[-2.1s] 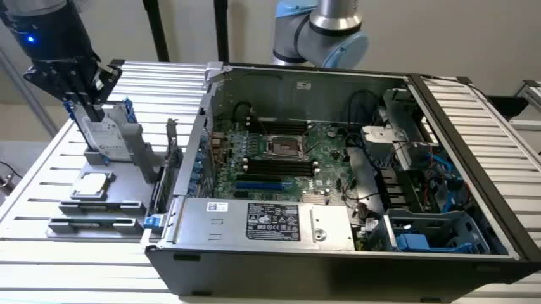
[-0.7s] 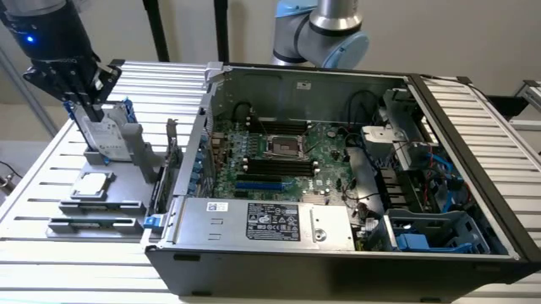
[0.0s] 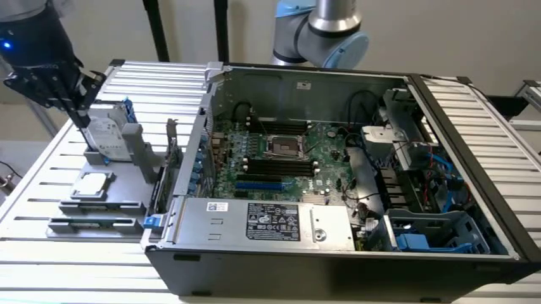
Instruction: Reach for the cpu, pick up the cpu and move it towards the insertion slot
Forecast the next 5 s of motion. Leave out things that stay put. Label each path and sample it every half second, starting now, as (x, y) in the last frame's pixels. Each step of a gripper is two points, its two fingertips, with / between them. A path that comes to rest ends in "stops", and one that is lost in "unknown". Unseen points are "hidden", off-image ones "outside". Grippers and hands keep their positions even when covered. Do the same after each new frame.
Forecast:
gripper: (83, 125)/(83, 125) (70, 128)/(69, 127) (63, 128)/(62, 128) (66, 128)/(59, 128) (73, 128)/(51, 127) (77, 129)/(48, 129) (81, 133)/(50, 132) (83, 137)/(52, 137) (85, 140)/(54, 140) (87, 144)/(57, 144) (90, 148)/(60, 148)

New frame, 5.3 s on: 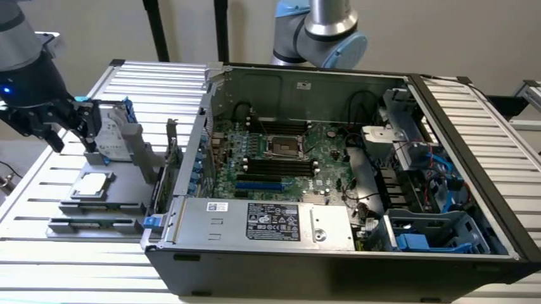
gripper: (91, 150)/(62, 150) (93, 153)/(64, 154) (95, 157)/(66, 157) (96, 161)/(68, 161) (98, 164)/(71, 164) (100, 168)/(72, 168) (103, 171)/(72, 171) (104, 174)/(74, 174) (105, 177)/(75, 177) (105, 180)/(76, 180) (105, 182)/(76, 181)

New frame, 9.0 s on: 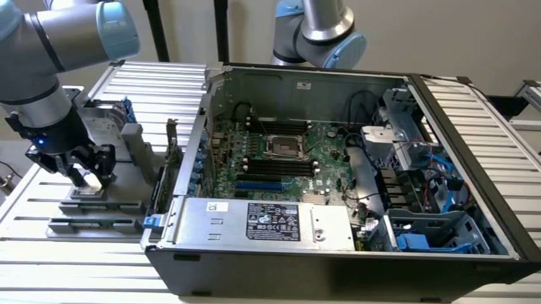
silver square CPU: (91, 185) (88, 179) (86, 173) (83, 167) (83, 159) (85, 150) (87, 141) (93, 132) (103, 123) (114, 117) (129, 115)
gripper: (104, 184)/(81, 184) (102, 181)/(79, 181) (98, 174)/(74, 174) (96, 167)/(71, 166) (95, 159)/(70, 158) (97, 150)/(71, 150) (103, 141)/(75, 140) (110, 131)/(81, 131) (120, 121)/(90, 121) (133, 117)/(103, 116) (147, 115)/(117, 114)

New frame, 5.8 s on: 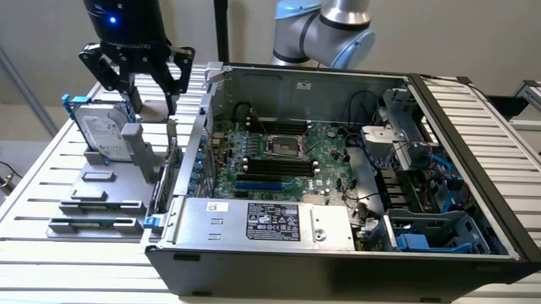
silver square CPU: (153, 111) (169, 111) (184, 111) (200, 111) (216, 110) (231, 110) (244, 107) (254, 103) (262, 99) (269, 95) (277, 92)
gripper: (171, 112)/(141, 111) (186, 111)/(156, 110) (201, 111)/(171, 110) (216, 111)/(186, 110) (231, 111)/(201, 110) (246, 110)/(216, 110) (259, 108)/(230, 107) (268, 104)/(240, 103) (275, 99)/(248, 98) (282, 94)/(256, 94) (290, 92)/(264, 91)

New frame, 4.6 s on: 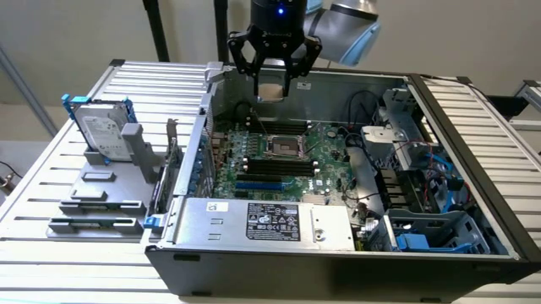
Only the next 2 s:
silver square CPU: (270, 94) (279, 92) (285, 91) stops
gripper: (283, 94)/(257, 93) (291, 92)/(266, 91) (298, 93)/(273, 92) stops

